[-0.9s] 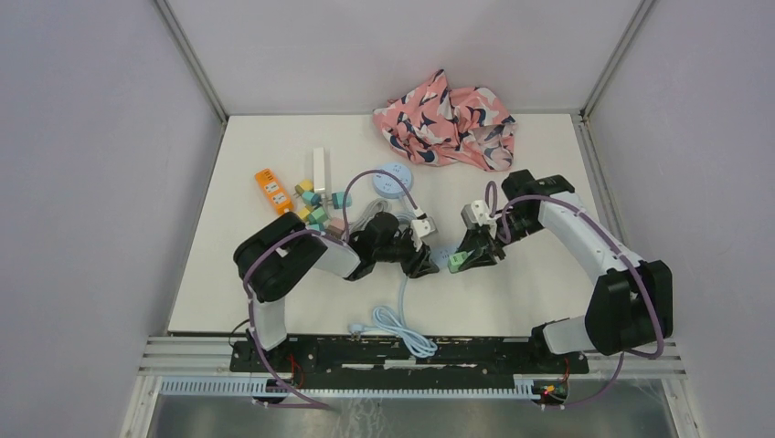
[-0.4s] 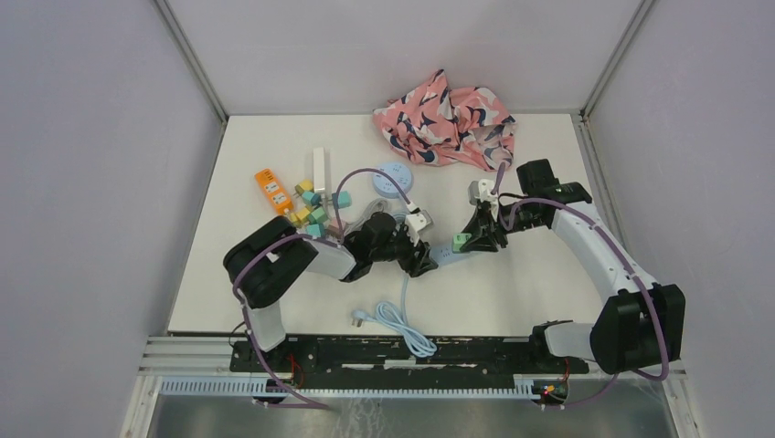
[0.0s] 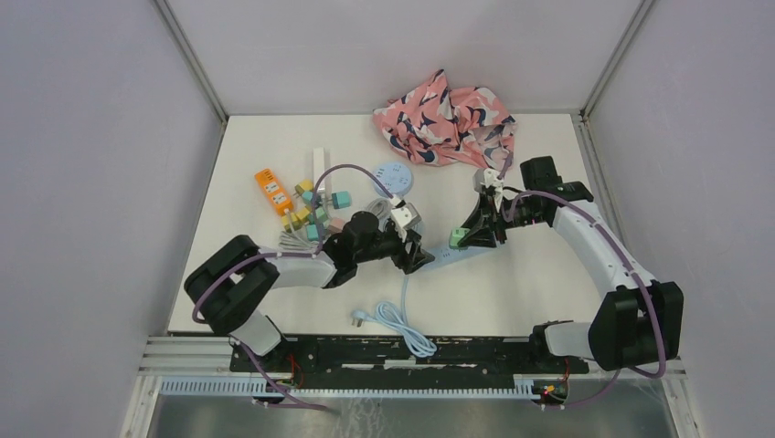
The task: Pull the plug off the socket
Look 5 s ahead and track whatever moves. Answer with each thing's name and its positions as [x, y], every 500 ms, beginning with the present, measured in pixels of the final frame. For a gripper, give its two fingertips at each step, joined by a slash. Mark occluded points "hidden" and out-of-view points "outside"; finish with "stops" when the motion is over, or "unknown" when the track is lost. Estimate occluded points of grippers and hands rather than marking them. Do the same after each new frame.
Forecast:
green cube plug: [459, 237] [455, 232] [449, 224] [449, 229] [449, 231] [449, 231] [449, 231] [450, 231] hidden hidden hidden
robot's left gripper: [422, 238]/[434, 257] [413, 218]/[431, 241] [412, 218]/[431, 235] [419, 215]/[447, 222] [410, 217]/[442, 224] [410, 217]/[442, 224] [410, 220]/[442, 228] [413, 223]/[445, 231] [429, 228]/[455, 235] [441, 230]/[455, 234] [421, 230]/[436, 234]
robot's right gripper: [458, 241]/[458, 233] [455, 236]/[455, 229] [449, 224]/[450, 221] [445, 226]/[448, 229] stops

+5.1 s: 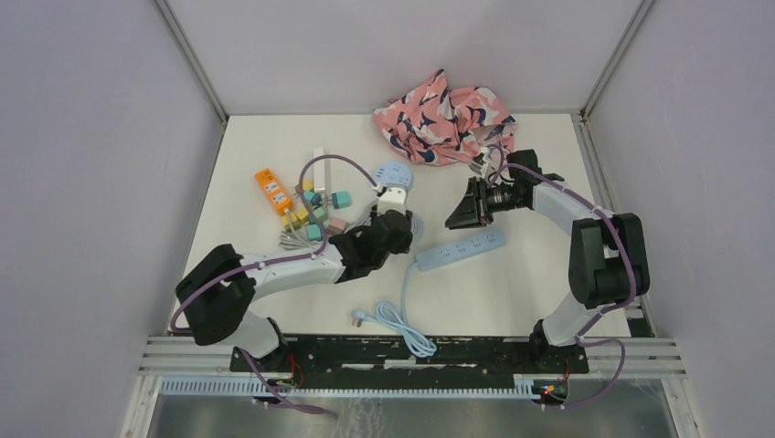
robot's left gripper: [392, 229]/[407, 231] [335, 221]/[350, 218] [329, 225]/[354, 218] [329, 216]/[359, 206] [339, 200]/[368, 193] [333, 182]/[363, 184] [314, 149]/[348, 159] [308, 130]/[343, 143] [306, 141]/[341, 154] [311, 146]/[345, 159] [312, 149]/[347, 162]
robot's right gripper: [446, 224]/[449, 226] [447, 224]/[451, 227] [448, 224]/[451, 226] [449, 223]/[452, 226] [450, 222]/[454, 225] [473, 193]/[483, 184] [509, 133]/[540, 116] [536, 106]/[579, 92] [531, 110]/[571, 99] [526, 113]/[564, 104] [525, 115]/[562, 107]

